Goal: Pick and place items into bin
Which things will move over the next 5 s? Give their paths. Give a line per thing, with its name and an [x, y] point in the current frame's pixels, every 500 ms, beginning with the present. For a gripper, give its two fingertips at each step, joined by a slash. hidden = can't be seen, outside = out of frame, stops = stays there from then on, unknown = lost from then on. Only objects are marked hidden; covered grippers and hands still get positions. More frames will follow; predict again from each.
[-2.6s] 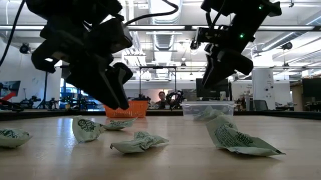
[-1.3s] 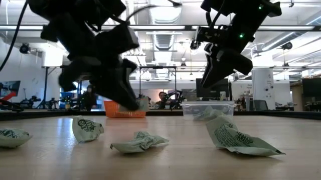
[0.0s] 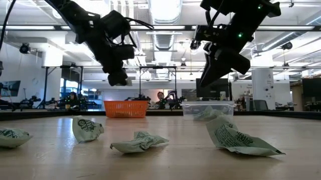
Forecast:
pale green printed packet: [125, 82] [126, 83] [127, 112] stops
pale green printed packet: [239, 138] [239, 138] [239, 138] [239, 138] [239, 138] [239, 138] [238, 138] [237, 139] [231, 129] [204, 79] [191, 58]
robot's left gripper: [123, 82]/[124, 83] [125, 83]/[125, 84] [124, 81]/[126, 85] [110, 79]/[110, 82] [107, 77]/[106, 80] [109, 75]/[109, 78] stops
robot's right gripper: [202, 86]/[201, 84] [201, 86]/[200, 84] [201, 86]/[200, 84] [182, 68]/[180, 69] [196, 70]/[189, 74] [220, 88]/[208, 96] [241, 116]/[219, 128] [233, 124]/[213, 132] [219, 131]/[218, 131] [197, 83]/[197, 83] [190, 40]/[190, 40]

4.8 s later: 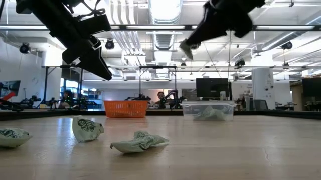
pale green printed packet: [188, 49] [196, 71] [202, 90] [203, 109] [203, 113] stops
pale green printed packet: [87, 129] [87, 129] [87, 129] [87, 129] [87, 129] [87, 129] [87, 129] [90, 123] [104, 95] [118, 67] [126, 59]
robot's left gripper: [110, 75]/[110, 77] [109, 75]/[109, 78] [110, 76]/[109, 78] [107, 81]/[104, 81] [103, 81]/[91, 77] [100, 113]/[86, 111] [96, 116]/[81, 112] [93, 131]/[77, 130] [84, 128]/[84, 128] [124, 71]/[123, 72] [119, 54]/[119, 55]
robot's right gripper: [187, 45]/[187, 45] [196, 64]/[196, 64] [204, 83]/[204, 82] [201, 81]/[203, 77] [200, 80]/[200, 77] [200, 80]/[199, 77] [200, 80]/[199, 77] [199, 79]/[199, 77] [198, 78]/[198, 76] stops

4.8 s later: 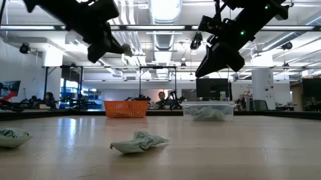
pale green printed packet: [126, 50] [126, 72] [126, 91] [127, 98] [128, 104] [128, 109] stops
crumpled pale green packet: [139, 143] [139, 143] [139, 143] [139, 143] [139, 143] [139, 143] [139, 143] [139, 143] [138, 142] [136, 141] [136, 132]
robot's left gripper: [121, 51]/[121, 51] [122, 71]/[122, 71] [122, 89]/[122, 90] [123, 83]/[124, 87] [112, 72]/[112, 75] [99, 67]/[97, 69] [96, 61]/[95, 62] [95, 63]/[93, 64] stops
robot's right gripper: [197, 77]/[196, 75] [196, 76]/[196, 75] [196, 76]/[196, 75] [196, 79]/[196, 78] [180, 39]/[176, 41] [153, 60]/[145, 66] [151, 87]/[130, 100] [160, 87]/[133, 99] [162, 133]/[136, 137] [156, 144]/[136, 141] [147, 142]/[144, 142]

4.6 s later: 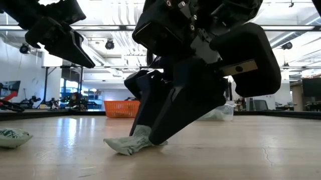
crumpled pale green packet: [135, 141] [136, 130] [150, 96] [170, 81] [181, 80] [193, 81] [207, 95] [211, 108] stops
robot's left gripper: [94, 65]/[92, 65] [93, 65]/[91, 66] [92, 67]/[91, 68] [92, 68]/[91, 69] [92, 69]/[90, 70] [92, 69]/[90, 70] [92, 69]/[90, 70] [92, 70]/[89, 70] [89, 67]/[86, 66] [64, 62]/[55, 58] [43, 82]/[21, 77]
robot's right gripper: [154, 144]/[137, 141] [146, 139]/[146, 139] [160, 103]/[160, 103] [177, 85]/[177, 85] [182, 90]/[182, 90] [199, 80]/[199, 80] [211, 95]/[211, 95] [210, 96]/[210, 92] [213, 78]/[213, 74] [221, 53]/[221, 51] [222, 45]/[222, 43]

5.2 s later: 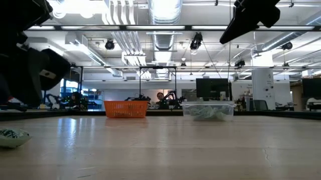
pale green printed packet: [12, 138] [11, 135] [12, 132] [23, 125] [83, 87] [122, 64] [128, 72] [127, 81] [126, 100] [125, 108] [125, 108]
robot's left gripper: [37, 98]/[11, 95] [31, 113]/[4, 113] [26, 133]/outside [21, 134]/[1, 136] [77, 97]/[76, 97] [124, 63]/[124, 63] [126, 75]/[126, 75] [125, 85]/[125, 85] [123, 89]/[124, 90] [127, 78]/[130, 79] [133, 53]/[134, 52]
robot's right gripper: [221, 42]/[221, 41] [221, 41]/[221, 40] [219, 40]/[219, 39] [218, 39]/[218, 38] [215, 36]/[215, 35] [214, 35]/[214, 34] [213, 35]/[213, 34] [213, 35]/[213, 34] [213, 35]/[213, 34] [212, 33]/[212, 32] [216, 25]/[216, 24]

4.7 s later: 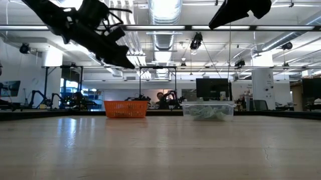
robot's left gripper: [129, 67]/[132, 68] [128, 52]/[130, 52] [116, 47]/[117, 47] [106, 43]/[106, 42] [100, 41]/[101, 40] [89, 45]/[89, 44] [86, 48]/[85, 47] [85, 49]/[85, 48] [85, 54]/[85, 53] [85, 55]/[84, 55] [86, 63]/[84, 62]
robot's right gripper: [210, 27]/[210, 26] [215, 16]/[214, 17] [222, 25]/[221, 27] [223, 23]/[222, 24] [230, 23]/[229, 25] [242, 19]/[240, 21] [250, 23]/[248, 25] [252, 28]/[250, 30] [251, 38]/[249, 39] [254, 46]/[251, 47] [254, 46]/[252, 47]

